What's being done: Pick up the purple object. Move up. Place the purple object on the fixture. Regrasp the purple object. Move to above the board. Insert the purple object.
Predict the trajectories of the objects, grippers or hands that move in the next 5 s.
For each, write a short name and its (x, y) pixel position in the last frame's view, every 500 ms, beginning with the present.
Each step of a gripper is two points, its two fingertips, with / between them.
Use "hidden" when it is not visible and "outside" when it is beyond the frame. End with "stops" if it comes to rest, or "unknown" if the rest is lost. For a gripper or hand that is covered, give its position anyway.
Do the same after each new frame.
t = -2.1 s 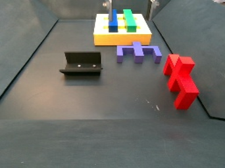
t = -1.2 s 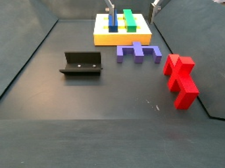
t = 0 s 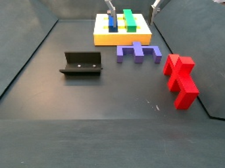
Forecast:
purple three-pronged block: (139, 52) (139, 52) (139, 52) (139, 52) (139, 52) (139, 52) (139, 52) (141, 52) (141, 51) (141, 52) (140, 48)
gripper: (115, 25)/(148, 23) (115, 22)/(145, 20) (116, 26)/(140, 25) (120, 33)/(142, 33) (122, 38)/(143, 38) (126, 44)/(146, 43) (128, 47)/(149, 46) (134, 47)/(143, 46) (134, 46)/(143, 46) (133, 47)/(142, 46) (131, 46)/(140, 46)

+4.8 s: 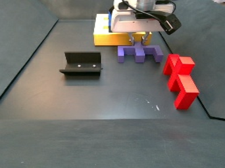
purple three-pronged block: (140, 52) (141, 42) (133, 38) (117, 29) (104, 30) (92, 34) (83, 44) (81, 52) (82, 56) stops
gripper: (132, 46)/(141, 46) (132, 37)/(142, 37) (126, 34)/(136, 34) (111, 21)/(122, 22) (98, 20)/(110, 20) (86, 22)/(98, 23) (77, 31)/(89, 32) (75, 42)/(87, 43) (68, 42)/(93, 44) (66, 38)/(92, 40) (66, 37)/(92, 37)

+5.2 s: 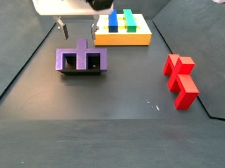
gripper: (66, 37)/(93, 37) (68, 35)/(94, 35) (70, 34)/(96, 34) (69, 40)/(94, 40) (69, 43)/(94, 43) (71, 46)/(95, 46) (78, 46)/(89, 46) (78, 46)/(89, 46) (77, 46)/(88, 46) (77, 45)/(88, 44) outside

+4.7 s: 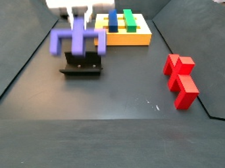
purple three-pronged block: (78, 38) hidden hidden hidden hidden hidden hidden (120, 0) (121, 0) (121, 2) (121, 5)
gripper: (73, 29)/(85, 28) outside outside outside outside outside outside outside outside outside outside

